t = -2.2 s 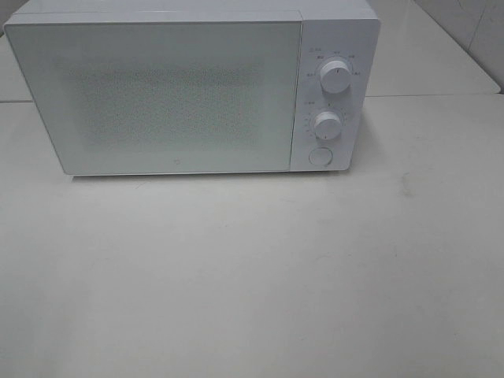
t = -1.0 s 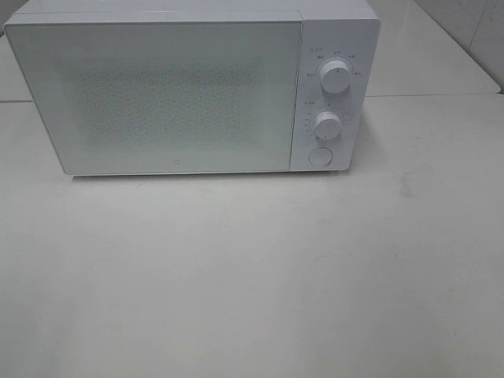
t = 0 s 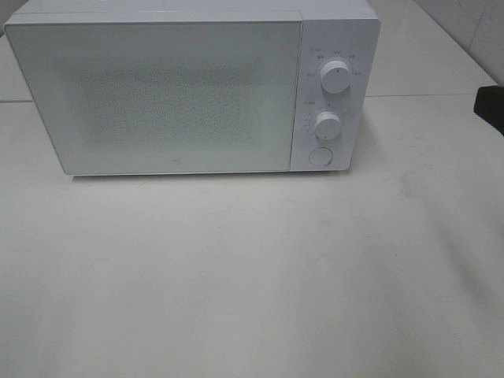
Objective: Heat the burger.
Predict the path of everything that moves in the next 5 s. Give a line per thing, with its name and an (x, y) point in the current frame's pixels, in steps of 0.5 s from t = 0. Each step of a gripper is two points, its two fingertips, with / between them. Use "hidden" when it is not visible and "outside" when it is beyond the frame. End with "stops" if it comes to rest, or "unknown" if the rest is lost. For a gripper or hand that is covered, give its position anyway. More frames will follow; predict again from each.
black robot gripper: outside (433, 80)/(501, 76) (413, 104)/(483, 99) (378, 139)/(453, 136) (334, 167)/(410, 166) (329, 159)/(389, 175) (336, 177)/(353, 200) (332, 187)/(336, 201) (326, 196)/(328, 202) (326, 193)/(328, 200) (323, 168)/(325, 174)

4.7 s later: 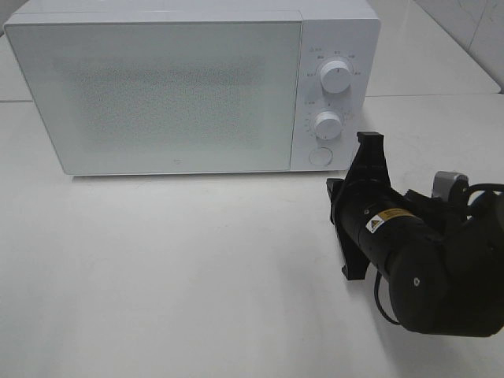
white microwave door: (167, 98) (167, 98) (167, 98) (167, 98) (167, 98) (167, 98) (159, 111) (129, 143) (103, 164) (101, 166) (99, 168)
black robot gripper: (328, 180)/(330, 187) (320, 160)/(321, 165) (318, 158)/(320, 163) (318, 157)/(320, 162) (319, 157)/(320, 161) (319, 156)/(320, 160) (318, 155)/(319, 160) (319, 155)/(320, 160) (318, 165)/(319, 171) (314, 189)/(315, 198) (310, 213)/(311, 225)

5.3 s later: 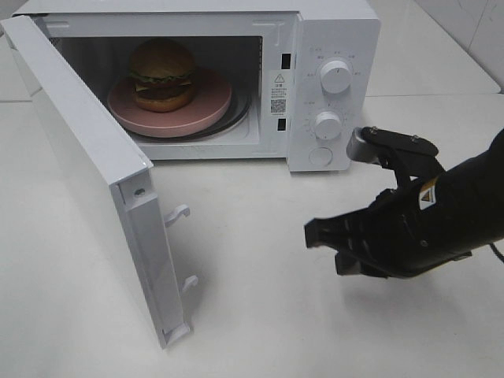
black robot gripper: (307, 227)/(309, 241) (329, 227)/(351, 263) (351, 228)/(393, 284) (352, 201)/(409, 272) (344, 180)/(394, 255) (316, 154)/(354, 224) (272, 121)/(303, 183) (235, 109)/(261, 164) (213, 108)/(234, 160) (191, 108)/(207, 155) (183, 109)/(197, 154)

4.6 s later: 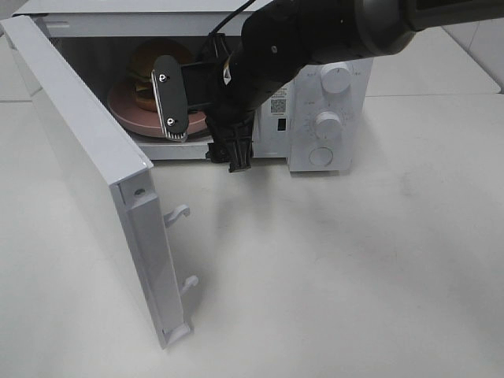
black robot gripper: (191, 108)/(206, 155) (182, 109)/(196, 154) (178, 111)/(192, 155) (174, 114)/(188, 157) (173, 109)/(185, 148) (174, 108)/(185, 145) (173, 116)/(182, 142) (169, 126)/(173, 139) (167, 128)/(170, 138) stops

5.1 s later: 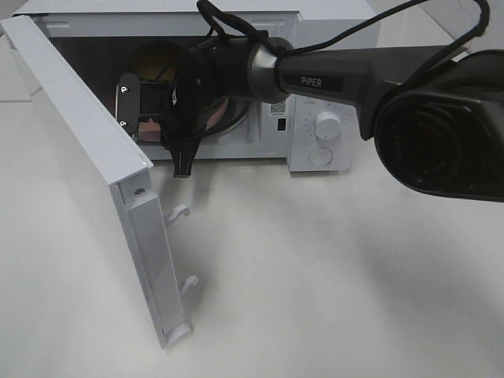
pink plate: (165, 106) (165, 106) (166, 106) (170, 111) (183, 120) (193, 129) (200, 138) (217, 148) (250, 159) (292, 174) (334, 189)
burger: (161, 79) (161, 79) (163, 79) (166, 84) (177, 92) (184, 102) (186, 110) (202, 114) (234, 121) (274, 130) (315, 140)
black robot gripper: (165, 128)/(168, 138) (165, 128)/(168, 138) (171, 128)/(174, 137) (182, 133)/(185, 143) (199, 141)/(202, 150) (214, 150)/(217, 160) (229, 159)/(232, 169) (251, 170)/(255, 181) (284, 188)/(289, 200) (324, 213)/(331, 228) (364, 237)/(373, 256)

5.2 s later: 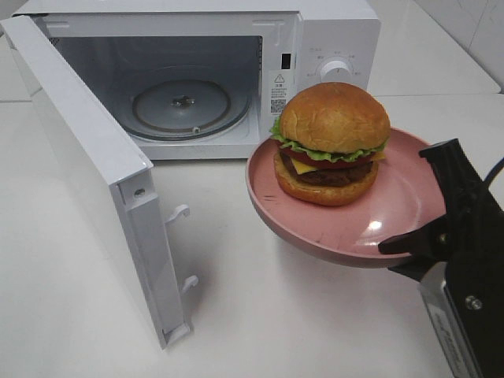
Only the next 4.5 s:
pink plate: (350, 195) (408, 190) (466, 186) (497, 174) (501, 172) (502, 186) (502, 261) (502, 282) (502, 284) (502, 287)
burger: (331, 143) (393, 138) (456, 132) (486, 125) hidden hidden hidden hidden hidden hidden
black robot gripper: (380, 247)/(390, 268) (430, 240)/(437, 262) (480, 233)/(484, 257) (494, 212)/(497, 233) (484, 185)/(488, 201) (488, 211)/(492, 233) (457, 232)/(470, 265) (442, 242)/(457, 279) (432, 248)/(447, 288) (423, 255)/(437, 297)

